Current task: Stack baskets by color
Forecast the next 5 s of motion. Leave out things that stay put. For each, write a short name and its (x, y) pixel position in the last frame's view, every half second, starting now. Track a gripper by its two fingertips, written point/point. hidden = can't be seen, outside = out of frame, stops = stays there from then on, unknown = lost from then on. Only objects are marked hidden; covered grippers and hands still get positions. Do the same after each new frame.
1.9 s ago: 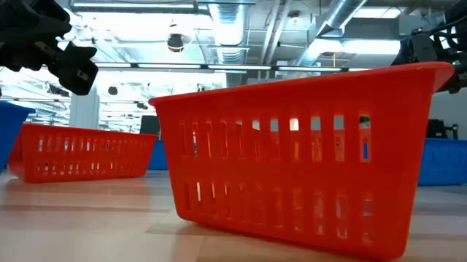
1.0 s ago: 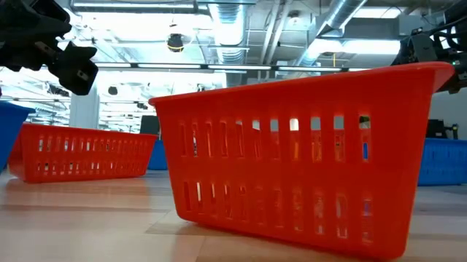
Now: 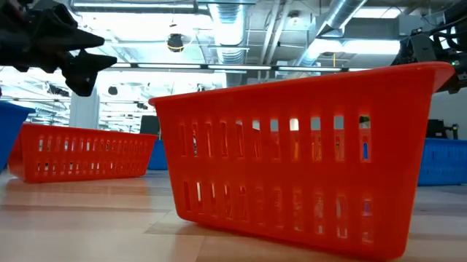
robot's left gripper: (115, 61)/(104, 45) (123, 58)/(119, 41) (124, 44)/(120, 25) (119, 14)/outside (94, 62)/(101, 50) (95, 68)/(101, 57) stops
robot's right gripper: (355, 88)/(356, 98) (354, 85)/(356, 98) (354, 70)/(355, 87) (346, 35)/(354, 45) (284, 56)/(295, 64) (246, 59)/(258, 68) (194, 62)/(206, 74) (155, 102)/(172, 110) (146, 123)/(163, 129) (142, 128)/(159, 135) (140, 128)/(158, 136)

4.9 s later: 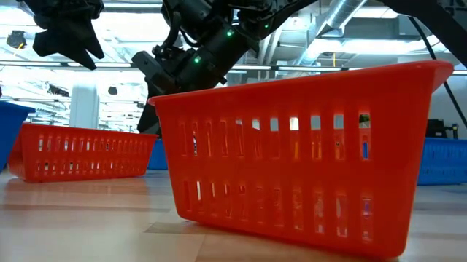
red slotted basket: (82, 152) (85, 150) (107, 134) (98, 153) (162, 134) (226, 115) hidden hidden hidden hidden hidden
robot's right gripper: (140, 127)/(158, 135) (141, 132)/(159, 139) (137, 142)/(156, 150) (146, 147)/(156, 150) (153, 111)/(153, 111) (242, 80)/(242, 80) (249, 102)/(249, 102) (233, 98)/(233, 98) (235, 119)/(235, 119) (236, 120)/(235, 120) (235, 113)/(233, 113)

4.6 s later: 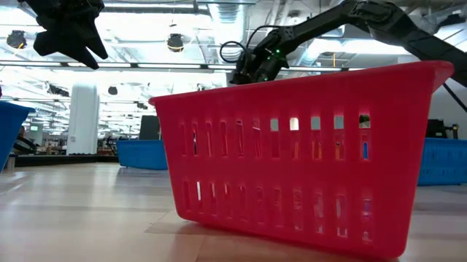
orange slotted basket: hidden hidden hidden hidden hidden hidden hidden (272, 105) (313, 103) (321, 126) (319, 129)
robot's right gripper: (237, 121)/(236, 121) (236, 107)/(234, 108) (276, 61)/(279, 71) (308, 24)/(309, 41) (253, 80)/(256, 92) (251, 152)/(254, 152) (251, 152)/(251, 152) (272, 78)/(272, 78) (304, 90)/(304, 90) (300, 103)/(300, 103) (302, 122)/(302, 122)

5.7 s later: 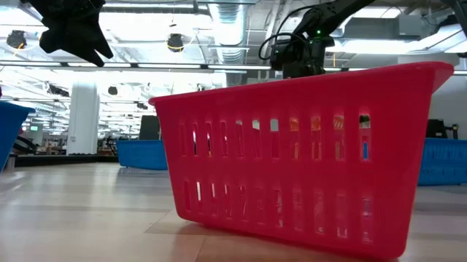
blue slotted basket: (422, 162) (422, 162) (422, 162) (422, 162) (422, 162) (422, 162) (422, 162) (422, 162) (422, 162) (419, 160) (381, 139)
robot's right gripper: (301, 124)/(298, 124) (304, 124)/(292, 123) (289, 105)/(283, 105) (291, 116)/(290, 116) (288, 117)/(288, 117) (306, 55)/(306, 55) (389, 99)/(391, 100) (434, 141)/(447, 135) (427, 159)/(442, 157) (435, 158)/(436, 158) (405, 123)/(405, 123)

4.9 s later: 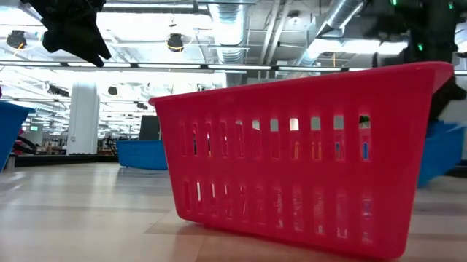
blue slotted basket: (400, 156) (307, 72) (220, 24) (193, 65) (175, 79) (186, 72) (198, 64) (177, 93) (177, 105) (177, 101) (180, 106)
blue slotted basket: (153, 154) (153, 154) (153, 154) (153, 154) (153, 154) (153, 154) (153, 154) (155, 154) (160, 153) (162, 154) (181, 155)
robot's right gripper: (416, 138)/(416, 138) (328, 61)/(328, 61) (244, 41)/(244, 41) (216, 82)/(216, 82) (206, 87)/(206, 87) (213, 51)/(213, 51) (204, 50)/(204, 50) (177, 74)/(177, 74) (175, 84)/(175, 84) (177, 79)/(177, 79) (179, 85)/(178, 84)

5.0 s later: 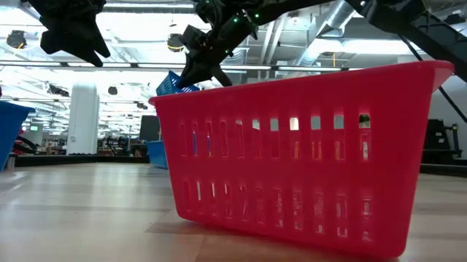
blue slotted basket: (180, 106) (183, 109) (184, 109) (187, 101) (190, 93) (194, 93) (193, 105) (193, 110) (194, 113) (193, 118) (194, 134)
robot's right gripper: (179, 85)/(178, 84) (183, 88)/(182, 87) (183, 88)/(183, 87) (186, 75)/(186, 75) (189, 72)/(189, 72) (192, 75)/(192, 75) (192, 86)/(192, 86) (192, 89)/(192, 88) (193, 91)/(192, 89) (194, 91)/(193, 90) (194, 92)/(189, 84)

